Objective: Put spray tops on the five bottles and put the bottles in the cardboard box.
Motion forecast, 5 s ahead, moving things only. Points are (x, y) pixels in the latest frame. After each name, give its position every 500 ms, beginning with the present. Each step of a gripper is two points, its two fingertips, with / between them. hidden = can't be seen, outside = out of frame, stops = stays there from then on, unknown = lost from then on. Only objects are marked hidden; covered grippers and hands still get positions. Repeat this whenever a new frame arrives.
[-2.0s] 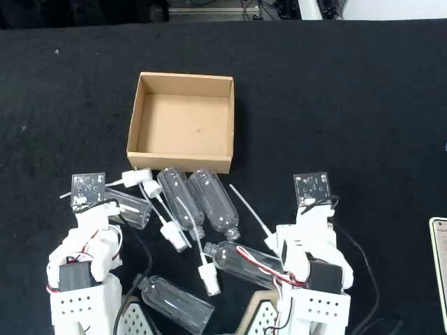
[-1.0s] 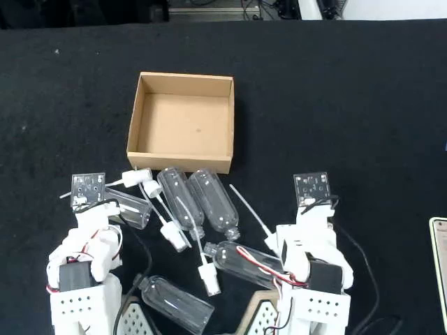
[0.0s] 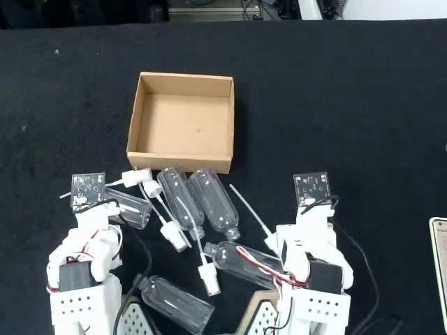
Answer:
clear plastic bottle: (117, 205) (117, 205) (117, 205) (117, 205) (117, 205) (112, 213) (102, 211) (63, 187) (11, 223) (9, 223) (6, 222)
left gripper: (96, 225)/(105, 225) (89, 218)/(98, 218) (81, 211)/(91, 211) (68, 198)/(95, 192) (92, 204)/(131, 188) (94, 222)/(128, 194) (89, 227)/(119, 194) (51, 202)/(78, 188) (1, 240)/(26, 243) (1, 235)/(23, 237) (1, 231)/(21, 230)
right gripper: (293, 227)/(302, 227) (290, 198)/(299, 197) (287, 169)/(297, 167) (265, 177)/(275, 174) (252, 190)/(260, 186) stops

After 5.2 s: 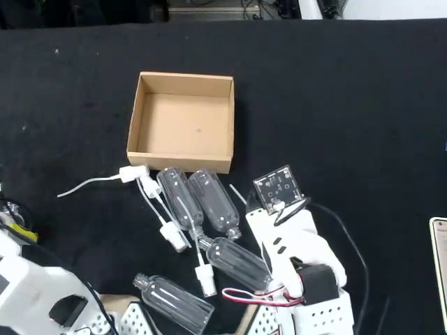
white spray top: (116, 177) (116, 177) (116, 177) (116, 178) (115, 181) (115, 187) (115, 188) (111, 184) (106, 175) hidden hidden
right gripper: (251, 191)/(259, 186) (213, 192)/(222, 182) (175, 194)/(184, 178) (143, 195)/(152, 174) (120, 194)/(126, 170) (126, 195)/(128, 177) (127, 196)/(129, 180) (122, 194)/(126, 180) (117, 199)/(126, 188) (130, 202)/(139, 191) (147, 172)/(159, 163)

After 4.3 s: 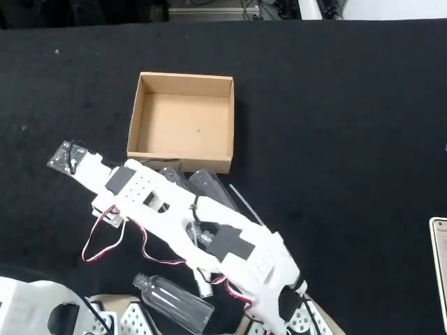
clear plastic bottle: hidden hidden hidden (1, 167) (48, 162) (48, 170) stops
white spray top: hidden hidden hidden (210, 102) (360, 133) hidden (339, 193) hidden (335, 193) (332, 203) hidden
left gripper: outside outside outside (0, 167)/(15, 156) (35, 165)/(67, 145) (35, 172)/(67, 150) stops
right gripper: (123, 214)/(131, 202) (140, 184)/(151, 174) (158, 155)/(170, 146) (212, 120)/(227, 113) (346, 154)/(359, 159) (343, 183)/(351, 186) (338, 203)/(332, 195) (342, 212)/(337, 200) (329, 197)/(337, 188) (320, 198)/(332, 190) (329, 196)/(341, 190)

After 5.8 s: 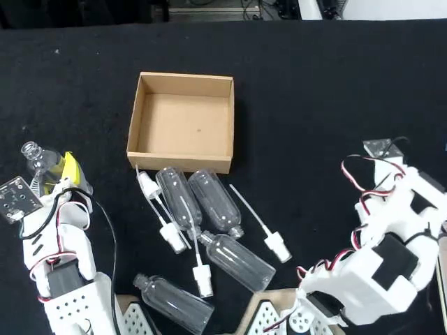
clear plastic bottle: (49, 172) (64, 165) (80, 158) (92, 150) (114, 146) (139, 148) stops
white spray top: hidden hidden (221, 70) (206, 56) (190, 49) (186, 64) (180, 73) (175, 78) (168, 80) (164, 86) (160, 91)
left gripper: (36, 172)/(68, 152) (51, 166)/(85, 147) (66, 159)/(102, 143) (77, 150)/(115, 135) (99, 140)/(138, 133) (125, 135)/(164, 138) (125, 134)/(166, 136) stops
right gripper: (370, 206)/(383, 202) (303, 146)/(322, 142) (235, 85)/(261, 83) (192, 45)/(222, 40) (176, 33)/(210, 25) (174, 45)/(211, 38) (169, 53)/(206, 48) (163, 59)/(199, 52) (155, 63)/(192, 55) (150, 69)/(185, 62) (146, 75)/(179, 70)

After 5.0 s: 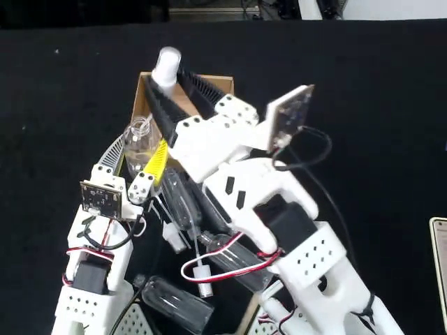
cardboard box: (182, 122) (182, 122) (182, 122) (182, 122) (183, 123) (201, 123) (203, 122) (207, 123) (200, 130) (197, 135) (199, 134)
white spray top: (160, 91) (140, 129) stops
clear plastic bottle: (180, 201) (180, 201) (180, 201) (180, 201) (180, 201) (181, 202) (181, 202) (180, 204) (175, 211) (172, 216) (172, 216)
clear plastic bottle: (216, 202) hidden (216, 202) (216, 202) (216, 202) (216, 202) (216, 202) (217, 206) (215, 210) stops
white spray top: (158, 200) (158, 200) (158, 200) (158, 200) (158, 200) (158, 200) (158, 200) (158, 200) (150, 206) (145, 209) (145, 209)
white spray top: (163, 221) (163, 221) (163, 221) (163, 221) (163, 221) (162, 223) (162, 223) (162, 223) (152, 232) (145, 237) (145, 237)
white spray top: (199, 261) (199, 261) (199, 261) (199, 261) (199, 261) (199, 261) (199, 261) (199, 261) (193, 263) stops
right gripper: (146, 75)/(179, 70) (126, 124)/(159, 95) (240, 89)/(277, 82) (230, 129)/(257, 126) (228, 140)/(246, 137) (247, 128)/(256, 126) (249, 140)/(258, 137) (251, 151)/(260, 148) (245, 156)/(254, 153) (242, 155)/(251, 152) (243, 149)/(253, 146)

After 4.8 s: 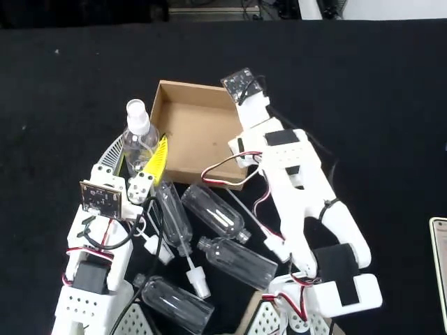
cardboard box: (199, 135) (198, 134) (202, 140) stops
clear plastic bottle: (141, 148) (141, 148) (141, 148) (140, 146) (138, 138) (143, 118) (152, 107) (160, 102) (163, 103) (163, 112) (165, 109)
white spray top: (140, 131) (140, 131) (140, 131) (139, 129) (134, 124) (133, 100) (142, 86) (152, 81) (158, 82) (161, 96) (163, 93)
clear plastic bottle: (172, 216) (172, 216) (169, 223) stops
white spray top: (190, 264) (190, 264) (188, 270) stops
left gripper: (125, 133)/(166, 135) (125, 133)/(166, 135) (125, 133)/(166, 135) (124, 131)/(165, 132) (120, 125)/(163, 124) (124, 108)/(164, 102) (135, 98)/(170, 91) (144, 94)/(177, 88) (148, 91)/(180, 89) (151, 89)/(189, 90) (154, 82)/(189, 84)
right gripper: (243, 149)/(253, 147) (243, 148)/(253, 145) (249, 149)/(260, 145) (269, 145)/(284, 143) (292, 145)/(312, 145) (294, 156)/(313, 158) stops

